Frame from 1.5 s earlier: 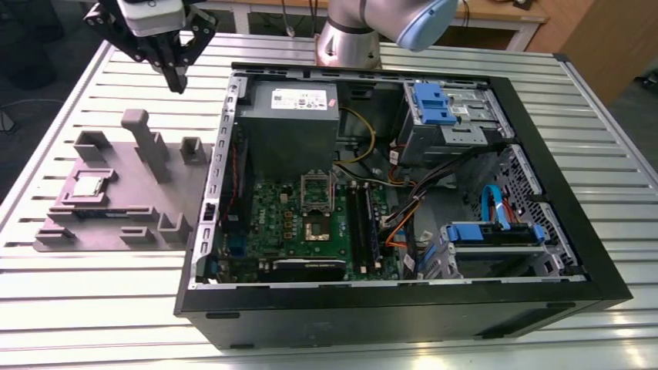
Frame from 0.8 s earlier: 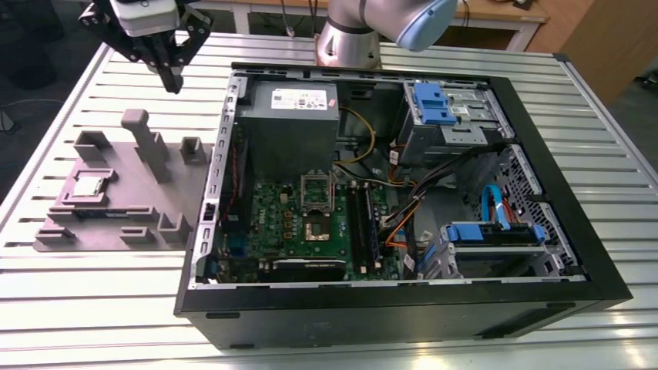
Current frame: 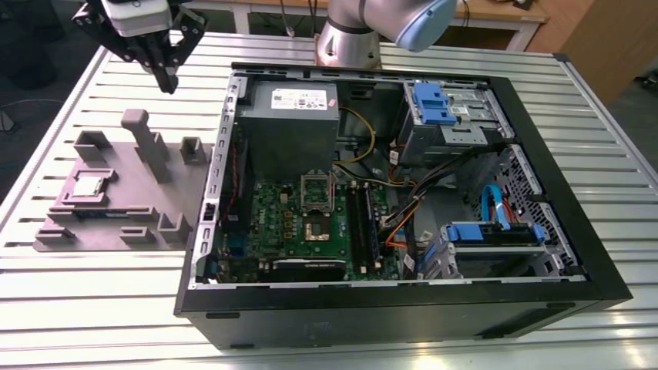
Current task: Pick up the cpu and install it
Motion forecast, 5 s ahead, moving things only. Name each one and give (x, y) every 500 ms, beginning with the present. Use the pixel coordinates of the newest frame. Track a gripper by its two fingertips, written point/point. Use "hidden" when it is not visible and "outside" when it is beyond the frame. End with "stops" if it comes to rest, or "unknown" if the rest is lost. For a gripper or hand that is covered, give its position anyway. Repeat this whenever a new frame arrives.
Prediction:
gripper: (174, 95)/(173, 95) (171, 95)/(171, 95) (168, 95)/(168, 95) (166, 95)/(165, 95) (164, 95)/(163, 95) (161, 96)/(160, 96) (155, 96)/(154, 96) (149, 96)/(149, 96) (145, 96)/(144, 96) (141, 96)/(140, 96) (137, 96)/(136, 96)

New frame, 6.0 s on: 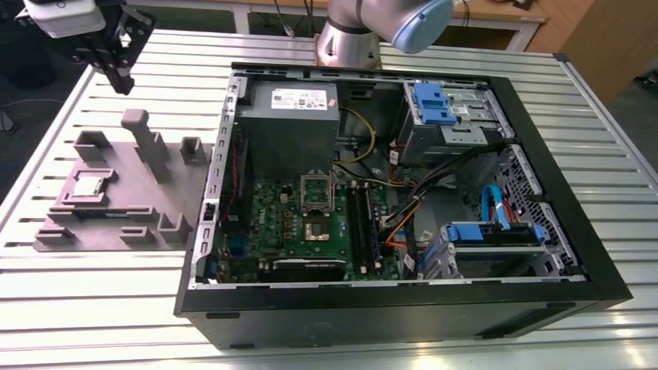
gripper: (130, 97)/(130, 97) (126, 97)/(125, 97) (122, 97)/(121, 97) (119, 97)/(119, 97) (116, 97)/(115, 97) (111, 97)/(111, 97) (103, 97)/(103, 97) (96, 97)/(96, 97) (91, 97)/(90, 97) (86, 97)/(85, 97) (82, 97)/(81, 97)

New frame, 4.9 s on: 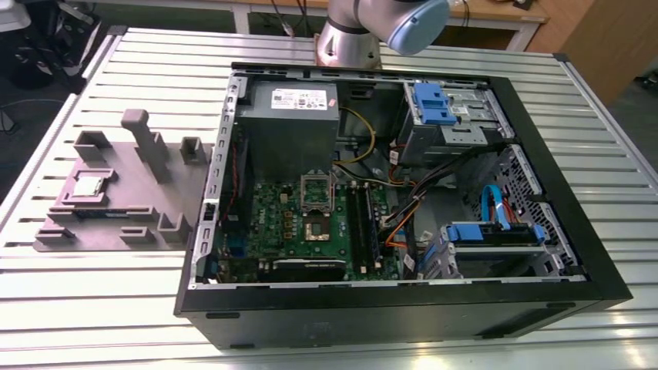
gripper: (83, 97)/(82, 97) (81, 97)/(80, 97) (80, 95)/(79, 95) (78, 93)/(78, 93) (78, 93)/(78, 93) (75, 93)/(75, 93) (66, 93)/(65, 93) (56, 92)/(55, 92) (49, 92)/(48, 92) (42, 92)/(42, 92) (38, 93)/(37, 93)

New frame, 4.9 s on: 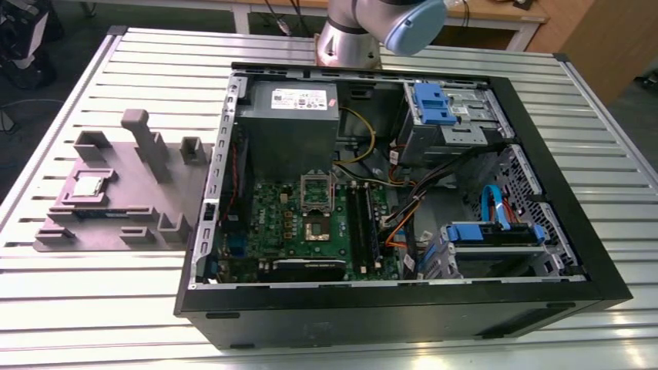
gripper: (39, 93)/(38, 93) (33, 93)/(33, 93) (29, 93)/(29, 93) (29, 93)/(29, 93) (29, 93)/(29, 93) (36, 93)/(21, 93) (43, 93)/(13, 92) (46, 93)/(9, 92) (44, 96)/(6, 93) stops

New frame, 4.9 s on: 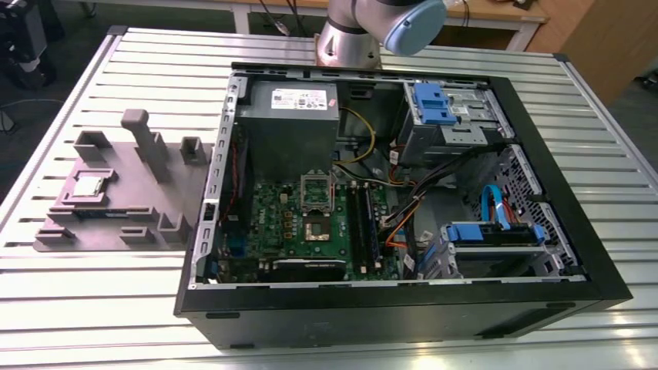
gripper: (44, 95)/(5, 95) (47, 99)/(8, 99) (47, 100)/(9, 100) (53, 108)/(15, 107) (53, 108)/(15, 107) (53, 108)/(15, 108) (53, 109)/(15, 109) (54, 111)/(17, 111) stops

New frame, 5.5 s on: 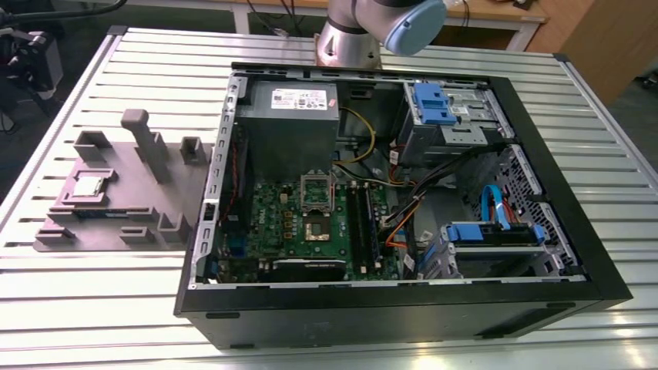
gripper: (59, 120)/(22, 119) (63, 125)/(27, 125) (65, 128)/(29, 128) (65, 128)/(30, 128) (65, 128)/(30, 128) (65, 128)/(30, 128) (68, 131)/(32, 131) stops

